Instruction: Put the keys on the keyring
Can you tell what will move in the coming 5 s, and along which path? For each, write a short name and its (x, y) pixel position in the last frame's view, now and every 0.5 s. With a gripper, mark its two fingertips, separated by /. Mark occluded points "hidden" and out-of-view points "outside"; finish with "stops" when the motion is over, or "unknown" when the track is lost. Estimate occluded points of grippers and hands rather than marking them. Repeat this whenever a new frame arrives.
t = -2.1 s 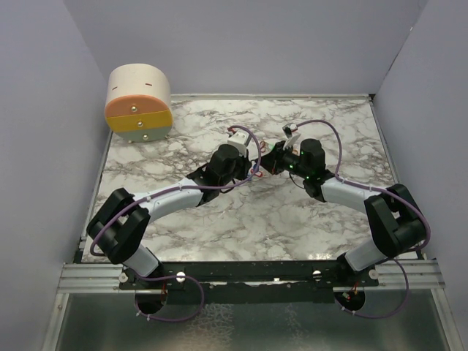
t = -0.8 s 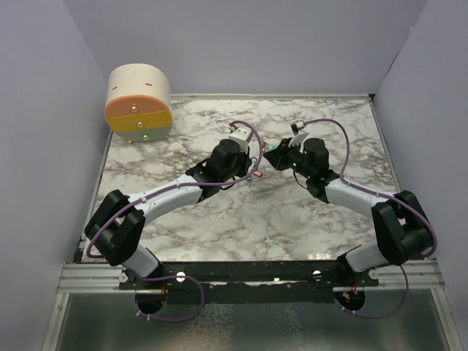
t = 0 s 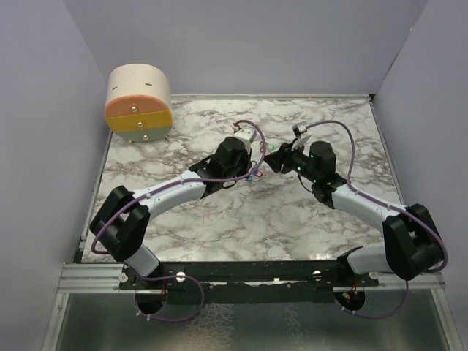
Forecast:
robot's right gripper: (263, 157)/(269, 155) (261, 164)/(266, 161) (256, 169)/(261, 165) (259, 166)/(265, 163) (262, 164)/(269, 162) (259, 175)/(266, 168) (255, 175)/(261, 168) (254, 173)/(259, 168) (256, 171)/(257, 169) (256, 172)/(259, 169) (256, 178)/(260, 172)

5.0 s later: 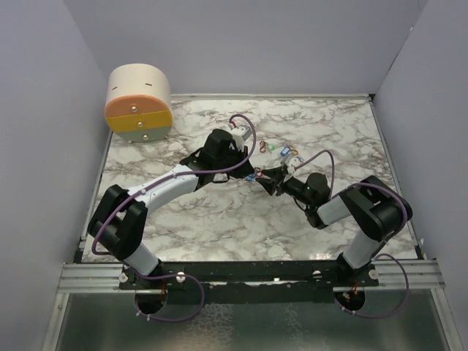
black S-shaped carabiner: (257, 170) (258, 171) (258, 171) (259, 171) (260, 171) (260, 171) (260, 171) (261, 171) (258, 164) (263, 155) (271, 142)
key with blue tag: (253, 175) (254, 176) hidden hidden (263, 173) (264, 173) (265, 173) (265, 173) (266, 162) (267, 159) hidden
robot's left gripper: (253, 170)/(254, 170) (258, 169)/(258, 170) (258, 170)/(259, 170) (258, 170)/(259, 171) (258, 170)/(258, 171) (257, 171)/(258, 171) (256, 170)/(258, 171) (251, 167)/(261, 171) (236, 164)/(251, 167) (223, 156)/(240, 159) (221, 157)/(238, 160)
robot's right gripper: (255, 178)/(260, 172) (251, 178)/(257, 170) (251, 177)/(255, 172) (252, 176)/(255, 172) (255, 177)/(258, 173) (257, 175)/(260, 172) (257, 175)/(260, 171) (258, 173)/(261, 170) (259, 163)/(263, 159) (261, 152)/(265, 149) (277, 147)/(282, 147)

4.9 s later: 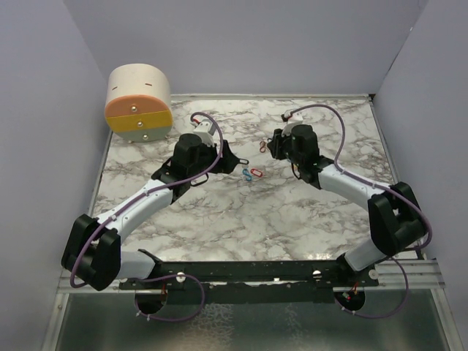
black S-shaped carabiner: (271, 142) hidden (303, 156) hidden hidden hidden hidden hidden hidden hidden hidden
key with blue tag: hidden (297, 158) (309, 160) hidden (317, 154) (317, 154) (317, 154) (317, 154) (317, 154) hidden hidden
key with red tag: (257, 173) (257, 173) (257, 173) (257, 173) (257, 173) (257, 173) (257, 173) (256, 172) (265, 170) (272, 160) (276, 158)
robot's left gripper: (221, 157)/(239, 159) (221, 156)/(238, 159) (223, 156)/(240, 158) (223, 157)/(242, 159) (222, 159)/(243, 160) (223, 161)/(243, 163) (223, 162)/(243, 163) (223, 161)/(243, 163) (222, 162)/(242, 163) (235, 169)/(258, 169) (235, 174)/(257, 171)
robot's right gripper: (270, 144)/(275, 143) (300, 150)/(304, 151) (306, 152)/(318, 158) (290, 151)/(300, 153) (267, 166)/(276, 165) (262, 170)/(270, 168) (261, 172)/(265, 170) (262, 173)/(263, 173) (266, 164)/(267, 164) (275, 155)/(276, 155) (285, 148)/(285, 148)

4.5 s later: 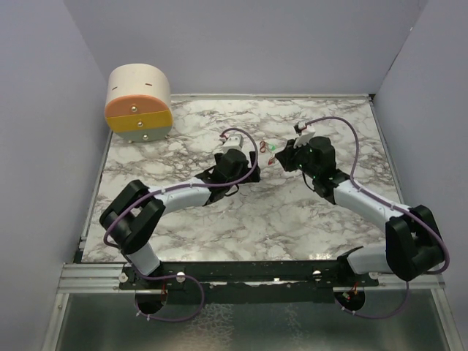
key with red tag: (272, 160) (276, 158) (279, 156) (282, 155) (282, 156) (281, 156) (280, 159) (275, 163) (265, 168) (258, 170) (256, 171)
robot's left gripper: (235, 169)/(258, 169) (235, 174)/(257, 171) (235, 174)/(254, 171) (237, 174)/(253, 171) (240, 174)/(251, 173) (244, 174)/(246, 173) (243, 174)/(243, 174) (242, 160)/(243, 160) (251, 163)/(252, 163) stops
robot's right gripper: (275, 155)/(276, 154) (285, 148)/(285, 148) (286, 149)/(286, 149) (286, 149)/(286, 149) (286, 149)/(287, 149) (286, 149)/(287, 149) (286, 150)/(286, 150) (280, 156)/(280, 155) (268, 163)/(268, 163) (260, 165)/(261, 165) (258, 167)/(258, 166)

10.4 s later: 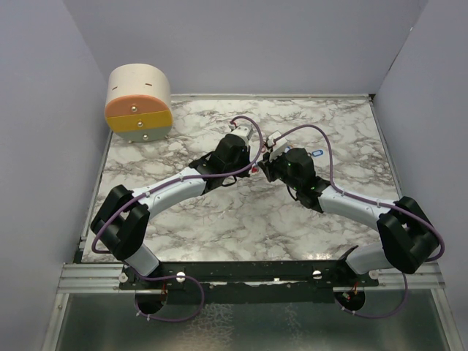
key with red tag: (254, 169) (255, 168) (258, 169) (267, 170) (273, 170) (279, 175) hidden hidden hidden (280, 176) (280, 176)
blue S-shaped carabiner: (254, 162) (256, 162) (261, 163) (270, 166) hidden hidden hidden hidden hidden (279, 170) (279, 170)
robot's left gripper: (249, 165)/(250, 165) (245, 164)/(253, 166) (229, 161)/(252, 165) (210, 159)/(235, 159) (207, 158)/(232, 158) (207, 158)/(232, 158) (203, 158)/(228, 157) (200, 157)/(225, 156) (205, 162)/(228, 160) (210, 165)/(231, 162) (211, 159)/(232, 155)
robot's right gripper: (258, 163)/(258, 162) (259, 162)/(260, 162) (262, 161)/(262, 160) (271, 161)/(271, 161) (274, 163)/(282, 162) (256, 165)/(264, 162) (241, 165)/(248, 160) (236, 164)/(244, 159) (246, 168)/(253, 164) (260, 159)/(280, 153) (264, 157)/(284, 152)

